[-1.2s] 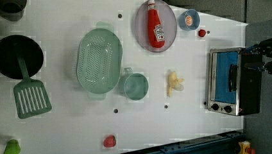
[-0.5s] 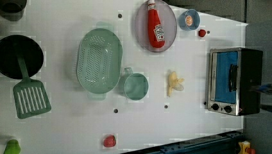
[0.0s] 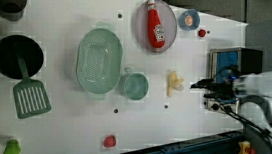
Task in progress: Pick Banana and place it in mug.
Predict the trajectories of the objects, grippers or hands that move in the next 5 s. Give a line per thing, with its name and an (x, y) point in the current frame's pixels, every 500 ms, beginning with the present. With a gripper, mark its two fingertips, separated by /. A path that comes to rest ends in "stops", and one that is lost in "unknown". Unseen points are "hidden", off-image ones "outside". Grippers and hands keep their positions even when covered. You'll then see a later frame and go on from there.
peeled yellow toy banana: (175, 83) (175, 83) (175, 83) (178, 81) (186, 80) (220, 76) (238, 75) (190, 87) (153, 94) (145, 92) (143, 89)
black robot gripper: (190, 87)/(204, 96) (178, 84)/(190, 87) (171, 82)/(180, 84) (171, 84)/(177, 85) (178, 83)/(185, 84) (212, 80)/(218, 81) (228, 80)/(235, 81) (180, 91)/(187, 93) (144, 97)/(151, 99) (138, 91)/(146, 95) (142, 84)/(153, 93)

